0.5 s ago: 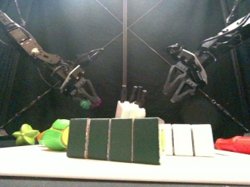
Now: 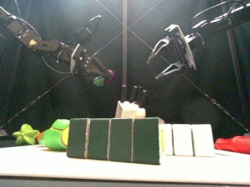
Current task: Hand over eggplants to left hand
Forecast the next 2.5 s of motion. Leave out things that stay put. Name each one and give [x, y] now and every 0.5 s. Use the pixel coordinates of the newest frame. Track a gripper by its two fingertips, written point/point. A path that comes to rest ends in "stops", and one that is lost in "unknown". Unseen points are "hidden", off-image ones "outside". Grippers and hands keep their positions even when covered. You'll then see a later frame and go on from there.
purple toy eggplant with green stem: [105, 78] [122, 68] [137, 67] [145, 70] [145, 71] [145, 74]
left gripper: [111, 76]/[105, 79] [127, 66]/[122, 69] [142, 66]/[137, 68] [150, 69]/[145, 71] [150, 68]/[144, 72] [150, 66]/[143, 73]
right gripper: [148, 63]/[157, 78] [143, 56]/[151, 74] [140, 55]/[148, 73] [141, 57]/[149, 75] [144, 59]/[152, 72] [147, 59]/[153, 73]

